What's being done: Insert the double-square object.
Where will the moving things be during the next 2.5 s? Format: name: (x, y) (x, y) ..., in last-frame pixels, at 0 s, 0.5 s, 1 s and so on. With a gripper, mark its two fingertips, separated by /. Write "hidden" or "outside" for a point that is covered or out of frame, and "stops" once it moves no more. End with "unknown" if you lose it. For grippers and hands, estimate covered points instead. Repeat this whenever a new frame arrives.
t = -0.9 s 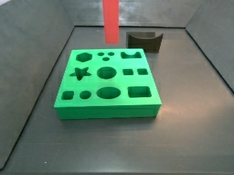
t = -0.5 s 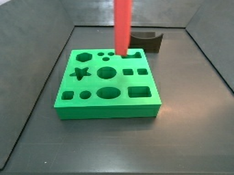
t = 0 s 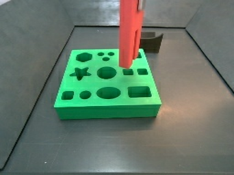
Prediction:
red double-square peg: (131, 25) (137, 27) (139, 29) (140, 34) (140, 39) (141, 42)
robot gripper: (141, 10)/(125, 8) (145, 14)/(133, 11) (144, 19)/(137, 14) (144, 25)/(139, 20) (143, 32)/(140, 27) (143, 36)/(141, 31)

